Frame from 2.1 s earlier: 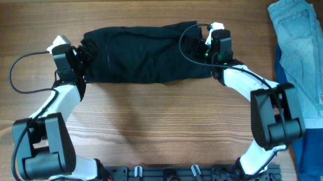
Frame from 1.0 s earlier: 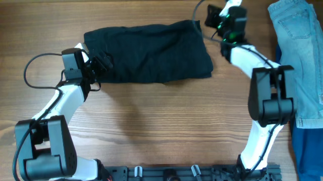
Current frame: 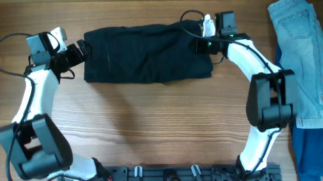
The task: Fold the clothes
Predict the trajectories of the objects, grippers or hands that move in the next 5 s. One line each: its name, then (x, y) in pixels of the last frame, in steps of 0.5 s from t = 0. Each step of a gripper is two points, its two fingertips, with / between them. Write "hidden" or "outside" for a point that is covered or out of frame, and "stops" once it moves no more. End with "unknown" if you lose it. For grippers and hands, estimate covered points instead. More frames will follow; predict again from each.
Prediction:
black shorts: (148, 54) (149, 53) (150, 53) (150, 53) (136, 52) (132, 49) (138, 46) (147, 44) (153, 44) (156, 46) (138, 45)
robot's left gripper: (73, 56)/(92, 47) (76, 64)/(95, 59) (81, 63)/(98, 60) (96, 58)/(96, 58) (80, 51)/(80, 51) (82, 35)/(82, 35) (101, 21)/(101, 21) (135, 26)/(135, 26) (150, 28)/(156, 29) (150, 34)/(173, 37) (153, 42)/(171, 52)
robot's right gripper: (188, 46)/(189, 46) (192, 53)/(193, 53) (193, 53)/(195, 53) (194, 53)/(195, 53) (191, 44)/(192, 44) (177, 50)/(177, 50) (168, 62)/(168, 62) (168, 58)/(168, 59) (210, 17)/(210, 17) (211, 24)/(211, 24) (212, 29)/(221, 33)

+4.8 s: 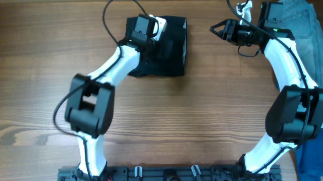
black shorts: (156, 46) (111, 42) (70, 38) (58, 37) (58, 37) (58, 36) (62, 30) (72, 26) (74, 25) (75, 24) (61, 27)
robot's left gripper: (151, 39)/(171, 46) (148, 39)/(167, 48) (56, 45)/(70, 31) (52, 41)/(60, 25) (50, 38)/(74, 34) (67, 55)/(69, 54) (81, 40)/(86, 36) (97, 30)/(104, 25) (73, 19)/(96, 19) (69, 28)/(91, 28) (50, 34)/(72, 32)
robot's right gripper: (211, 29)/(219, 32) (212, 31)/(222, 36) (209, 33)/(220, 37) (205, 33)/(216, 38) (205, 33)/(216, 38) (205, 33)/(216, 38) (205, 33)/(216, 38) (205, 33)/(216, 39) (205, 34)/(217, 39) stops

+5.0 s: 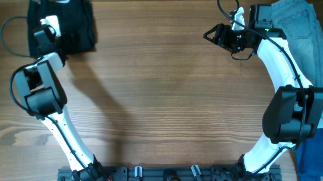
black shorts: (61, 27) (56, 27) (53, 28) stops
robot's left gripper: (50, 34)/(72, 32) (44, 29)/(65, 31) (37, 25)/(61, 26) (55, 9)/(80, 1) (89, 14)/(115, 10) (89, 16)/(115, 12) (89, 16)/(115, 12) (89, 17)/(115, 12) (89, 17)/(115, 12) (89, 28)/(115, 23) (76, 66)/(103, 61)
robot's right gripper: (205, 36)/(217, 42) (202, 36)/(214, 42) (203, 36)/(215, 42) (210, 24)/(232, 21) (231, 46)/(263, 37) (227, 59)/(255, 54) (222, 75)/(252, 63) (216, 98)/(242, 89) stops

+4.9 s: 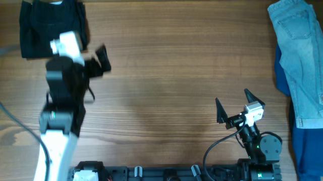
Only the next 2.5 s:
robot's left gripper: (75, 53)/(103, 48) (77, 95)/(103, 91) (77, 95)/(103, 93) (80, 97)/(105, 95) stops

